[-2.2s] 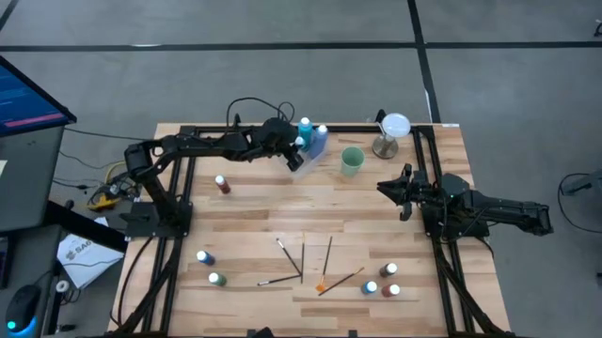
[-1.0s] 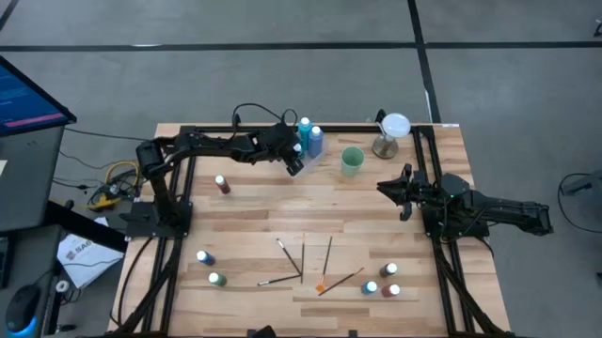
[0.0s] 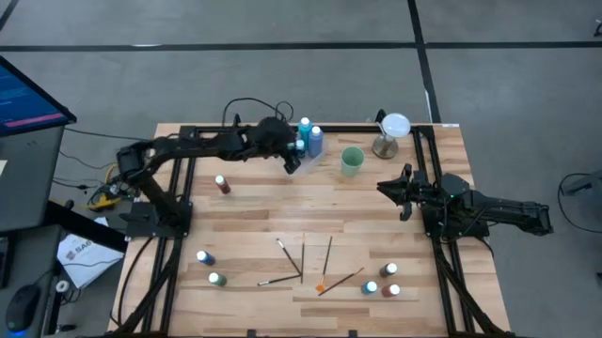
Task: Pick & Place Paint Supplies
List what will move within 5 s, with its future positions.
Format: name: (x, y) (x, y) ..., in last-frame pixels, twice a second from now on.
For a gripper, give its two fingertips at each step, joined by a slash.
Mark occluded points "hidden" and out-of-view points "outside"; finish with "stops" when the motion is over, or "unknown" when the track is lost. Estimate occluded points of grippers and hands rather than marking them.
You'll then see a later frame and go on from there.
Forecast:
robot's left gripper: (296, 141)/(302, 150) (256, 122)/(263, 134) (206, 128)/(207, 138) (223, 160)/(225, 165) (220, 165)/(227, 173) (224, 174)/(234, 183) (226, 171)/(237, 178) (214, 176)/(226, 183) (213, 175)/(225, 182) (213, 177)/(224, 184) (217, 179)/(224, 183)

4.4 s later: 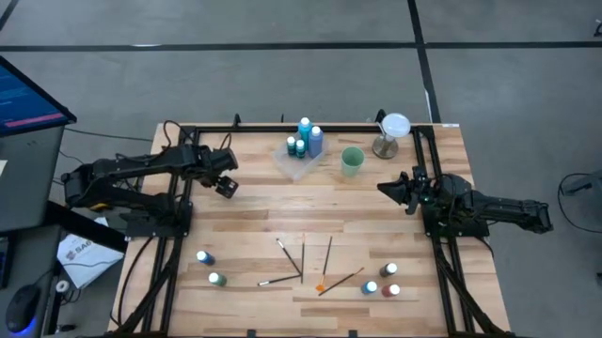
robot's left gripper: (212, 178)/(223, 184) (216, 178)/(224, 183) (217, 182)/(222, 185) (229, 170)/(234, 173) (261, 148)/(266, 150) (288, 139)/(293, 142) (294, 144)/(299, 146) (297, 143)/(302, 145) (300, 145)/(305, 147) (301, 146)/(307, 148) (302, 148)/(309, 151)

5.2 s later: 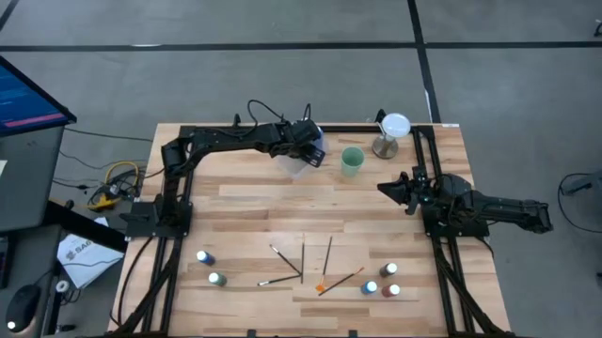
dark blue paint bottle: (206, 258) (206, 258) (206, 258) (206, 258) (206, 258) (206, 258) (206, 258) (206, 258) (214, 252) (246, 211) (278, 160)
robot's left gripper: (302, 147)/(310, 151) (283, 154)/(291, 162) (221, 207)/(221, 219) (204, 245)/(202, 259) (202, 247)/(200, 260) (203, 245)/(200, 263) (202, 245)/(200, 263) (203, 249)/(201, 258) (207, 247)/(208, 253) (234, 206)/(238, 209) (279, 151)/(283, 155)

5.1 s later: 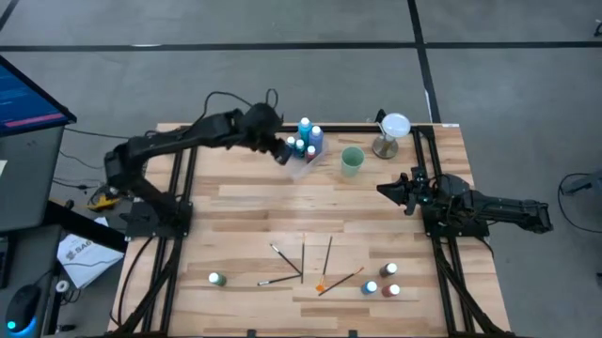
dark blue paint bottle: (284, 149) (285, 151) (285, 152) (286, 154) (285, 159) (287, 161) stops
robot's left gripper: (282, 144)/(286, 147) (277, 139)/(281, 142) (278, 143)/(283, 146) (281, 140)/(287, 144) (281, 139)/(288, 144) (274, 144)/(278, 151) (242, 222)/(241, 231) (216, 258)/(214, 272) (215, 268)/(211, 283) (218, 271)/(214, 286) (217, 274)/(214, 287)

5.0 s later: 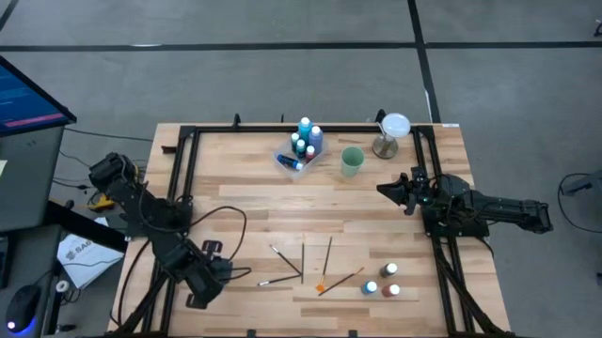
green paint bottle: hidden hidden (259, 198) (279, 141) (283, 144) (286, 147) (287, 148) (288, 148) hidden hidden hidden
robot's left gripper: (217, 274)/(214, 287) (221, 272)/(219, 279) (252, 193)/(255, 198) (273, 136)/(277, 141) (282, 140)/(286, 146) (283, 144)/(287, 149) (284, 147)/(288, 152) (285, 140)/(291, 150) (296, 148)/(297, 161) (301, 163)/(298, 176) (298, 164)/(295, 176)

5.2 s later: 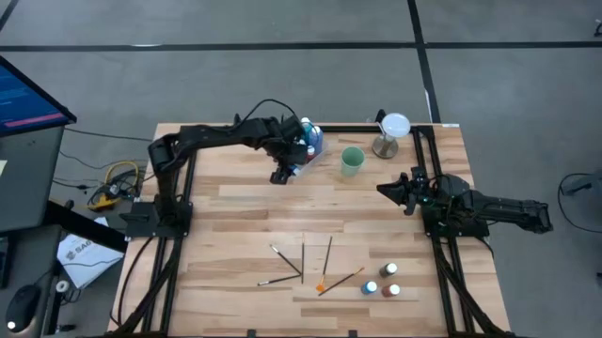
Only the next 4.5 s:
robot's left gripper: (298, 163)/(294, 175) (297, 164)/(294, 176) (298, 155)/(295, 167) (300, 162)/(295, 173) (299, 165)/(294, 176) (299, 156)/(295, 167) (282, 115)/(284, 130) (198, 86)/(205, 102) (173, 91)/(180, 105) (181, 96)/(189, 109)
robot's right gripper: (377, 188)/(377, 186) (377, 188)/(377, 186) (377, 188)/(377, 186) (377, 188)/(377, 186) (377, 188)/(377, 186) (379, 185)/(378, 183) (411, 151)/(409, 149) (334, 136)/(338, 132) (287, 154)/(294, 147) (285, 168)/(291, 160)

